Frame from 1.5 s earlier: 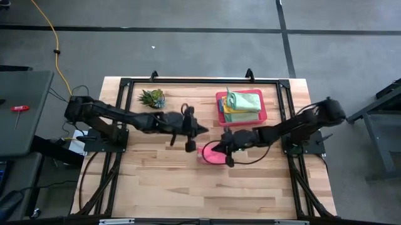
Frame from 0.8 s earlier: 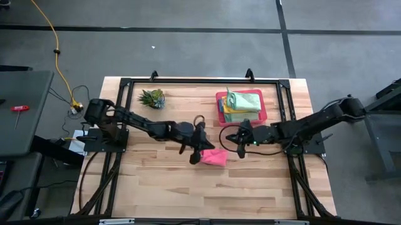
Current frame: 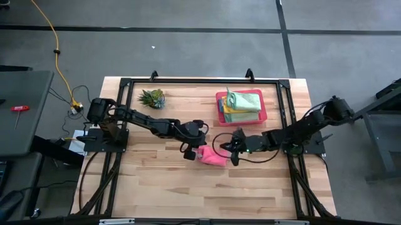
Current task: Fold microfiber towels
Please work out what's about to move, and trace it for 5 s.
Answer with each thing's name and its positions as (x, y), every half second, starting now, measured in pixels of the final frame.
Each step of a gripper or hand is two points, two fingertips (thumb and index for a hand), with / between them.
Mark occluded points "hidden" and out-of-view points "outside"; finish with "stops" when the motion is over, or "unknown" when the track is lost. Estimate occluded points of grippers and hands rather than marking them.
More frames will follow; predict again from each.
pink microfiber towel: (212, 156) (213, 156) (213, 156) (207, 153) (203, 150) stops
robot's left gripper: (206, 144)/(206, 144) (209, 148)/(209, 148) (208, 155)/(208, 155) (195, 147)/(195, 147) (186, 133)/(186, 133) (180, 139)/(180, 139) stops
robot's right gripper: (220, 146)/(220, 146) (216, 153)/(216, 153) (216, 155)/(216, 155) (218, 155)/(218, 155) (223, 147)/(223, 147) (222, 145)/(225, 144) (221, 147)/(228, 145) (220, 143)/(228, 142) (220, 142)/(228, 141) stops

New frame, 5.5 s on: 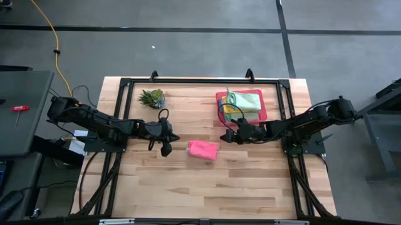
robot's left gripper: (180, 139)/(180, 139) (180, 139)/(180, 139) (179, 138)/(179, 138) (179, 138)/(179, 138) (179, 138)/(179, 138) (179, 139)/(179, 139) (175, 148)/(175, 148) (177, 158)/(177, 158) (182, 156)/(182, 156) (185, 148)/(185, 148) (184, 151)/(184, 151)
robot's right gripper: (220, 138)/(228, 139) (220, 133)/(228, 135) (214, 131)/(221, 134) (211, 132)/(218, 137) (210, 136)/(217, 140) (206, 148)/(213, 152) (207, 161)/(215, 163) (205, 147)/(213, 149) (204, 146)/(212, 147) (205, 160)/(213, 161) (204, 147)/(213, 147)

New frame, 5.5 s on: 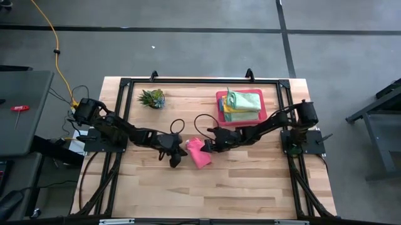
pink microfiber towel: (199, 153) (202, 155) (205, 156) (206, 150) (228, 121) (234, 103) (226, 104) stops
robot's left gripper: (187, 155)/(187, 155) (196, 154)/(196, 154) (198, 155)/(198, 155) (194, 149)/(194, 149) (177, 119)/(177, 119) (173, 114)/(173, 114) (176, 118)/(176, 118) stops
robot's right gripper: (201, 150)/(209, 150) (199, 152)/(207, 152) (200, 155)/(207, 155) (204, 152)/(204, 152) (230, 121)/(230, 121) (238, 101)/(238, 101) (228, 106)/(228, 106) (228, 110)/(228, 110) (229, 102)/(232, 102) (230, 94)/(235, 95) (225, 94)/(225, 94)

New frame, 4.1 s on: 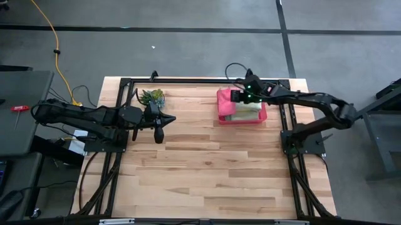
robot's left gripper: (176, 118)/(176, 118) (176, 118)/(176, 118) (176, 117)/(176, 117) (176, 117)/(176, 117) (176, 117)/(176, 117) (174, 119)/(174, 119) (166, 113)/(166, 113) (166, 125)/(166, 125) (158, 126)/(158, 126) (158, 129)/(158, 129) (157, 134)/(157, 134)
robot's right gripper: (232, 99)/(236, 99) (226, 91)/(230, 91) (224, 94)/(225, 94) (225, 95)/(225, 95) (222, 98)/(222, 98) (213, 117)/(213, 117) (221, 127)/(221, 127) (221, 129)/(221, 129) (222, 131)/(222, 131) (224, 130)/(224, 130) (234, 127)/(234, 127)

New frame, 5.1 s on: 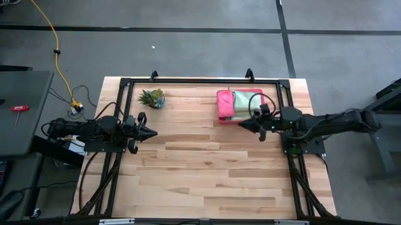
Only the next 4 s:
human hand: outside outside outside outside outside (0, 198)/(6, 189) (0, 199)/(7, 191) (0, 202)/(9, 196) (0, 204)/(9, 199)
robot's right gripper: (237, 124)/(237, 124) (253, 126)/(253, 126) stops

